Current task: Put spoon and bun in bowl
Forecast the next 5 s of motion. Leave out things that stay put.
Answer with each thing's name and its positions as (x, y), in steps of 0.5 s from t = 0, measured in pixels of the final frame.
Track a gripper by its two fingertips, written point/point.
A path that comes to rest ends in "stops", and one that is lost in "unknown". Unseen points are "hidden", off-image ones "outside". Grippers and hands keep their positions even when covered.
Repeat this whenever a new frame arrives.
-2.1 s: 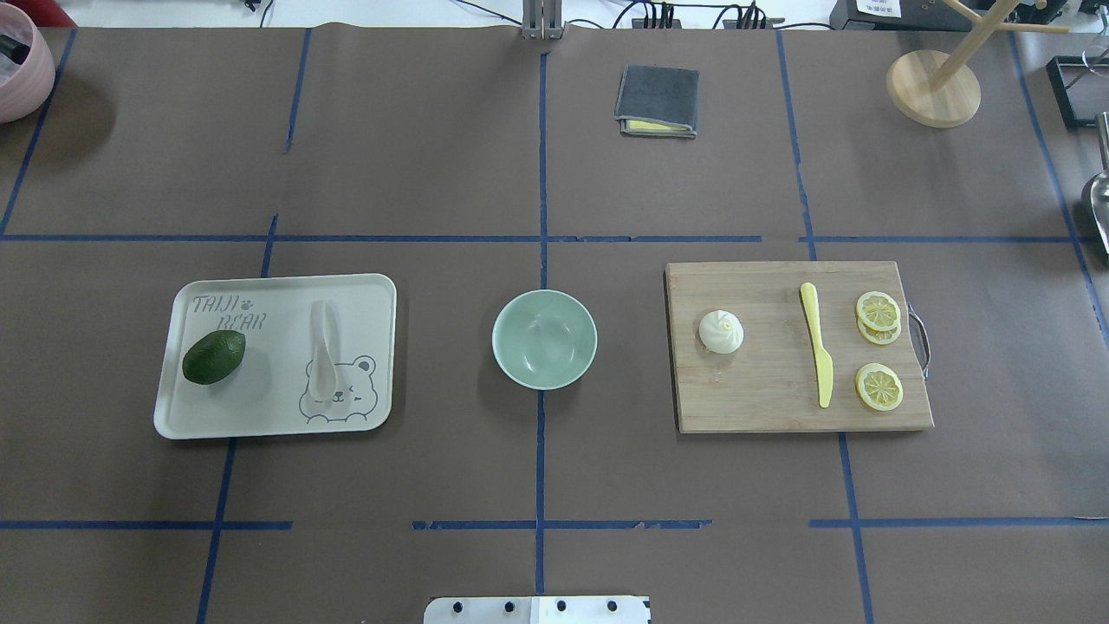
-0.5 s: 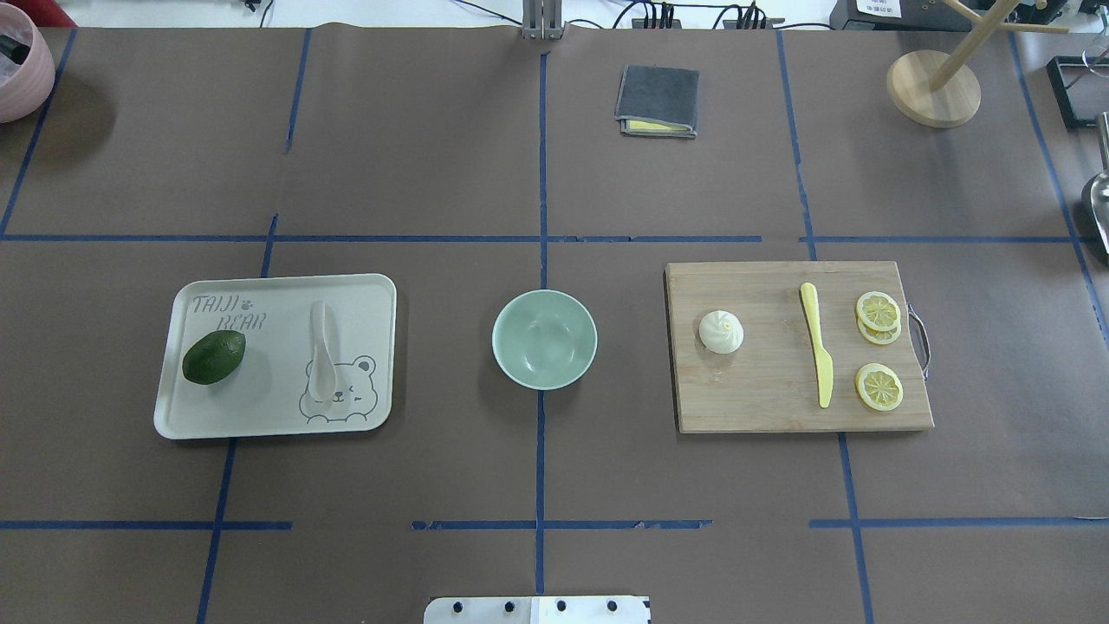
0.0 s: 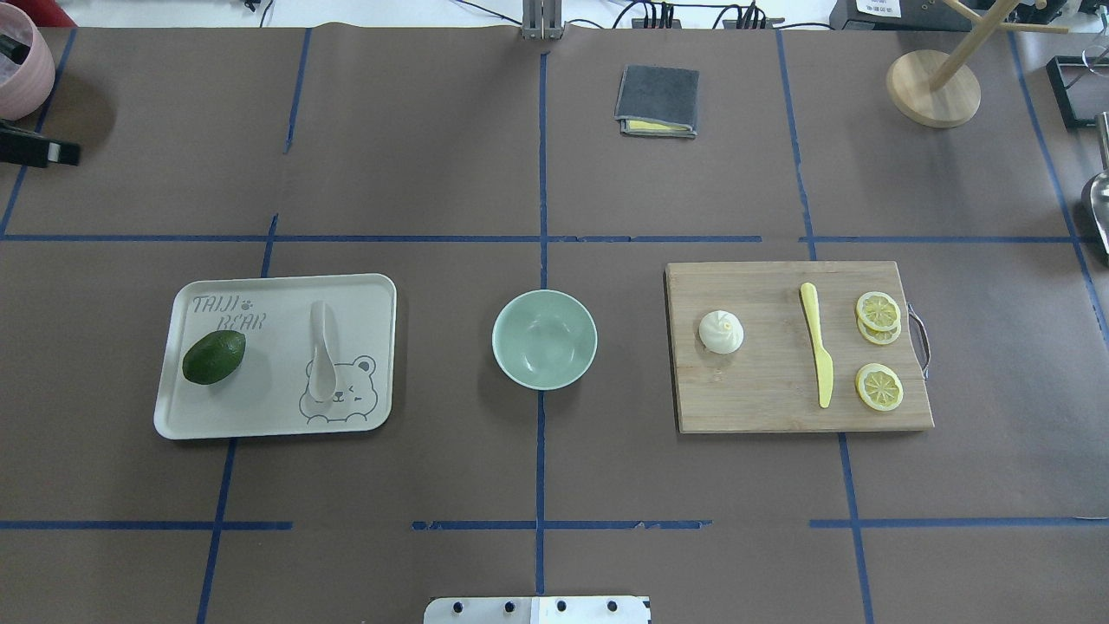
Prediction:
white soup spoon: (322, 355) (322, 355) (322, 355) (322, 355) (322, 355) (325, 354) (354, 341) (452, 303) (529, 311) (535, 331) (535, 331)
robot's left gripper: (19, 133)/(79, 155) (152, 205)/(214, 213) (258, 264)/(298, 260) (299, 310)/(338, 305) (307, 325)/(343, 321) (319, 325)/(333, 323) (341, 313)/(352, 309) (434, 269)/(445, 262) (509, 284)/(519, 276) (461, 294)/(513, 277) (280, 170)/(354, 188)

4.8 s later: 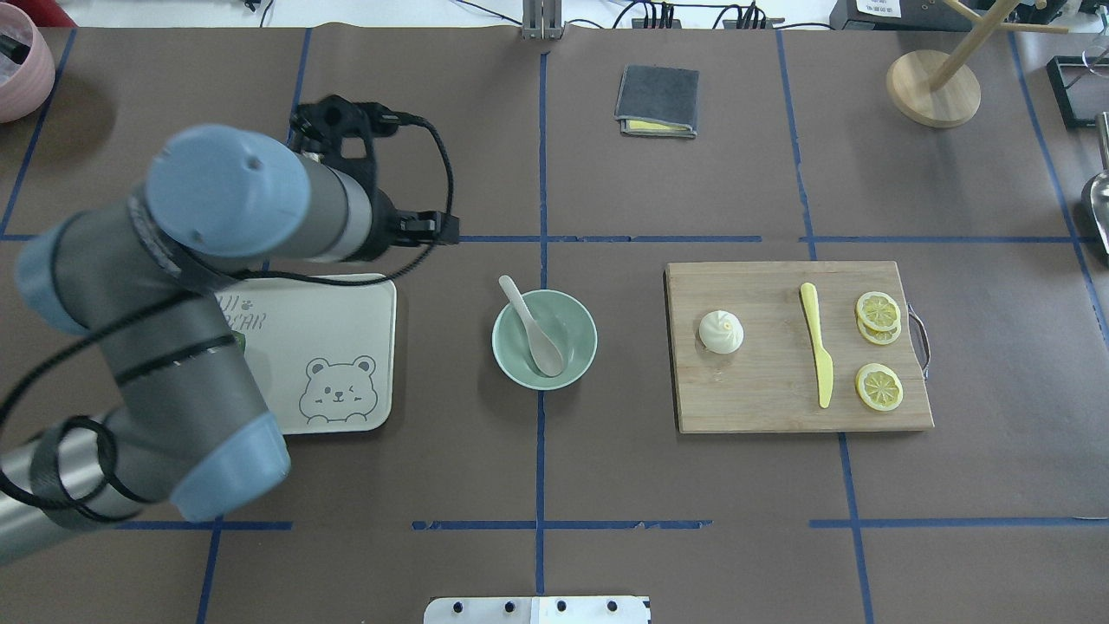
white round bun: (721, 331) (721, 331) (721, 331) (721, 331) (721, 331) (721, 331) (721, 331) (696, 316) hidden (551, 354) (556, 348)
robot's left gripper: (368, 232)/(442, 233) (64, 80)/(132, 124) outside outside outside outside outside stops
robot's right gripper: outside outside (1040, 158)/(1107, 145) (895, 208)/(963, 188) (762, 298)/(826, 276) (708, 354)/(761, 335) (703, 346)/(736, 333) (703, 320)/(710, 317) (604, 332)/(612, 330) (552, 347)/(562, 345) (536, 326)/(595, 314)

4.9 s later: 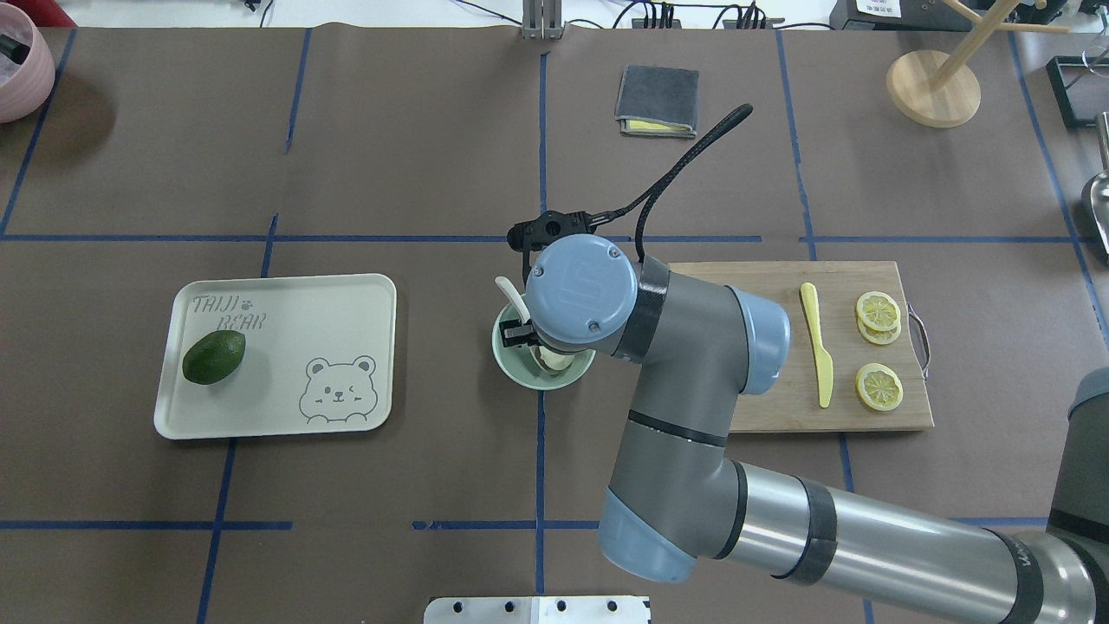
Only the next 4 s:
robot's right gripper: (537, 333)/(588, 322) (618, 227)/(685, 208) (878, 131)/(935, 99) outside outside stops

